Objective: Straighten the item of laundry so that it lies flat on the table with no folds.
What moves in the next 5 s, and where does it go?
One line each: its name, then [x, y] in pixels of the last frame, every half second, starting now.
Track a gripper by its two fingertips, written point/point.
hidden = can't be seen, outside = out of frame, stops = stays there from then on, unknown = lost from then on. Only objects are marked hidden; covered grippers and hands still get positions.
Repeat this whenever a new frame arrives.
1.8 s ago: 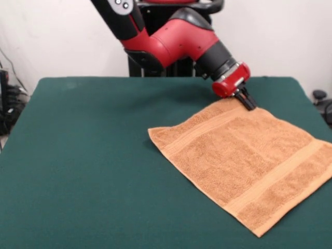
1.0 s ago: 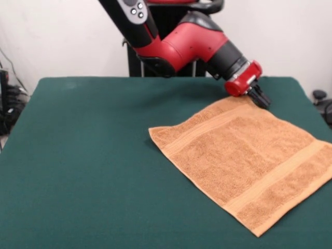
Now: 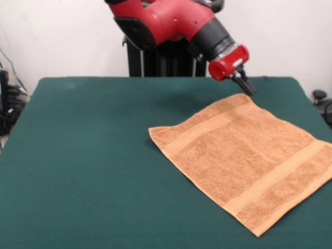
gripper: [256, 91]/[256, 91] [223, 99]/[223, 99] [190, 101]/[190, 101] [198, 97]/[198, 97] [210, 95]/[210, 95] [208, 102]/[208, 102] [200, 105]/[200, 105] [199, 106]/[199, 106] [204, 107]/[204, 107] [207, 113]/[207, 113] [210, 117]/[210, 117]

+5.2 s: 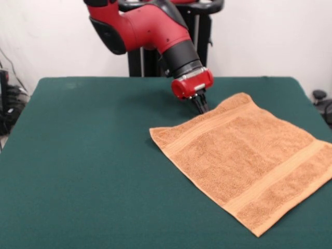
gripper: [209, 116]/[209, 116] [208, 116]/[208, 116] [188, 110]/[188, 110] [178, 100]/[178, 100] [180, 97]/[180, 97] [194, 98]/[194, 98] [203, 100]/[203, 100] [210, 101]/[210, 101] [216, 104]/[216, 104] [221, 107]/[221, 107] [219, 107]/[219, 107]

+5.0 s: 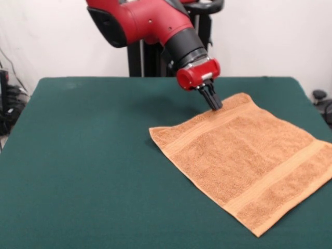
orange towel: [244, 157] [244, 157] [244, 157] [244, 157] [245, 159] [245, 159] [246, 159] [249, 161] [255, 163] [259, 165] [259, 166]
gripper: [219, 107]/[219, 107] [218, 111]/[218, 111] [214, 121]/[214, 121] [214, 136]/[214, 136] [217, 142]/[217, 142] [218, 143]/[218, 143] [219, 144]/[219, 144] [225, 148]/[225, 148] [239, 156]/[239, 156] [243, 159]/[243, 159] [244, 160]/[244, 160]

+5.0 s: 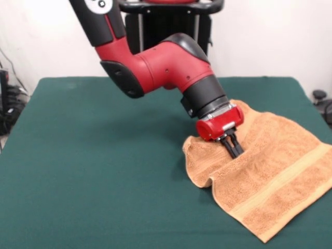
orange towel: [259, 166] [259, 166] [259, 166] [259, 166] [258, 167] [257, 167] [255, 168] [254, 168] [254, 168] [253, 168] [250, 169]
gripper: [244, 160]/[244, 160] [243, 160]/[243, 160] [243, 160]/[243, 160] [243, 160]/[243, 160] [242, 160]/[242, 160] [238, 160]/[238, 160] [233, 159]/[233, 159] [231, 158]/[231, 158] [231, 158]/[231, 158] [229, 158]/[229, 158] [221, 158]/[221, 158]

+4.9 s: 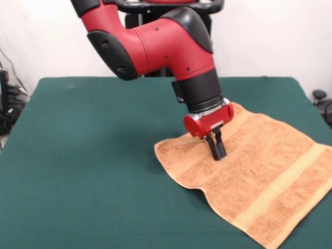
orange towel: [250, 169] [247, 169] [247, 169] [246, 168] [244, 168] [239, 168] [225, 167] [223, 165] [222, 162] stops
gripper: [223, 158]/[223, 158] [219, 157]/[219, 157] [219, 157]/[219, 157] [216, 156]/[216, 156] [212, 155]/[212, 155] [211, 155]/[211, 155] [193, 152]/[193, 152] [189, 150]/[189, 150] [187, 145]/[187, 145] [189, 115]/[189, 115] [202, 78]/[202, 78]

